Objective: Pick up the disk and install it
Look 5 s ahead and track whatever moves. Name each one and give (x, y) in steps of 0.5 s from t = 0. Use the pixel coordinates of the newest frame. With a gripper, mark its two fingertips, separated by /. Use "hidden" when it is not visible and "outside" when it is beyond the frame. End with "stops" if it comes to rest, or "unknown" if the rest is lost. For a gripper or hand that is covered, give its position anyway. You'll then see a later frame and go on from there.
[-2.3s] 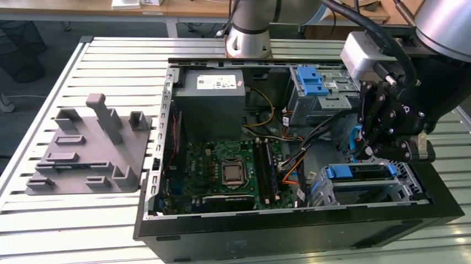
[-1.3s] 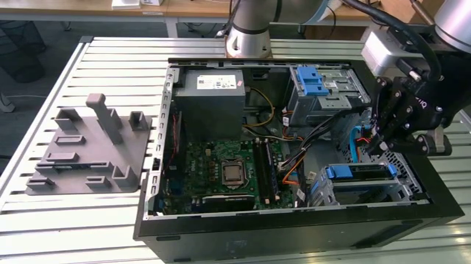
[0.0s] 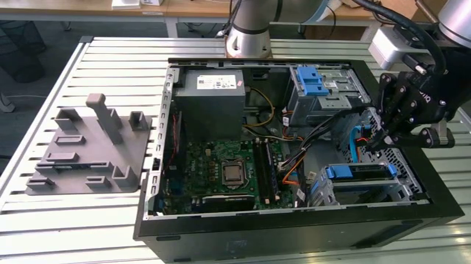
gripper: (379, 145)/(379, 146) (377, 143)/(379, 147) (375, 142)/(378, 146) (374, 141)/(378, 149) (373, 143)/(377, 151) (373, 144)/(377, 152) (375, 146)/(377, 150) (378, 146)/(379, 149) (378, 148)/(380, 151) (377, 149)/(379, 152) (377, 153)/(379, 156)

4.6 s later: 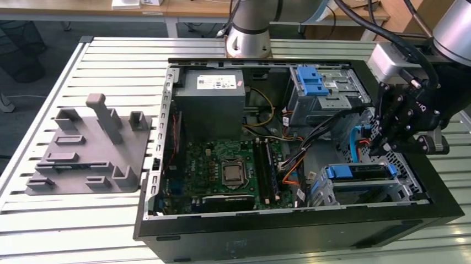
gripper: (377, 149)/(379, 153) (377, 154)/(379, 157) (378, 158)/(379, 161) (378, 160)/(380, 164) stops

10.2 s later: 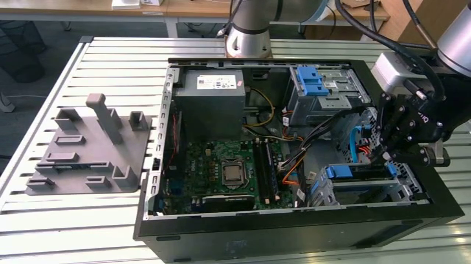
gripper: (378, 160)/(378, 161) (377, 161)/(377, 161) (381, 156)/(381, 156) (380, 152)/(380, 153) (369, 153)/(369, 153) (369, 150)/(369, 150) (370, 144)/(370, 144) (370, 138)/(370, 138) (368, 133)/(368, 133) stops

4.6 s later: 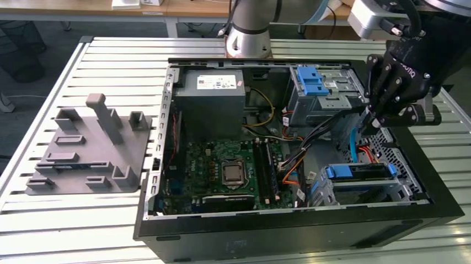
gripper: (367, 131)/(367, 132) (367, 130)/(367, 130) (366, 128)/(366, 128) (364, 124)/(367, 131) (362, 123)/(367, 133) (361, 126)/(366, 135) (361, 128)/(367, 137) (363, 133)/(365, 136) (363, 135)/(365, 138) (362, 136)/(363, 140) (360, 137)/(362, 140)

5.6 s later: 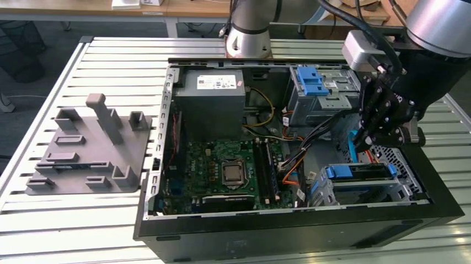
gripper: (360, 143)/(362, 147) (360, 146)/(361, 149) (361, 152)/(362, 155) (361, 155)/(363, 159) (361, 155)/(363, 159) (362, 158)/(363, 162) (362, 161)/(363, 164) stops

